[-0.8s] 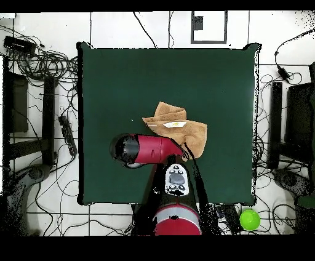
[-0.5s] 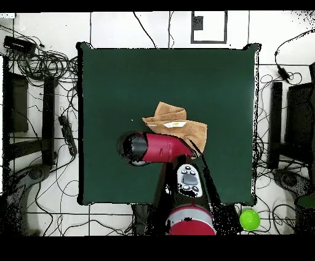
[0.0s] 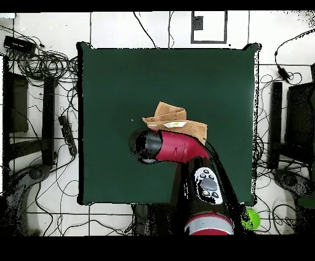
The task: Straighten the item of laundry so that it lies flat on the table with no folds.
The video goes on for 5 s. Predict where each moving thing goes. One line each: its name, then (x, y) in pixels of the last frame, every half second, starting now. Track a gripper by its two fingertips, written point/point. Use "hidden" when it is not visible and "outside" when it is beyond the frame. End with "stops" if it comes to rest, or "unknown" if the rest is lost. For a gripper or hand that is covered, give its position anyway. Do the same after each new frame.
gripper: (145, 145)/(155, 145) (144, 148)/(154, 148) (144, 149)/(154, 148) (150, 149)/(160, 148) (157, 144)/(167, 143) (161, 136)/(171, 135) (160, 135)/(169, 135) (160, 135)/(169, 134) (159, 136)/(169, 134) (159, 136)/(168, 134) (163, 135)/(165, 134)

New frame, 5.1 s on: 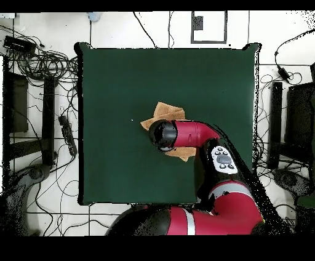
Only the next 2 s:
tan towel: (177, 132) (177, 132) (175, 133) (168, 137) (162, 141)
gripper: (160, 135)/(167, 134) (164, 134)/(164, 134) (163, 135)/(164, 135) (160, 138)/(160, 138) (156, 144)/(156, 144)

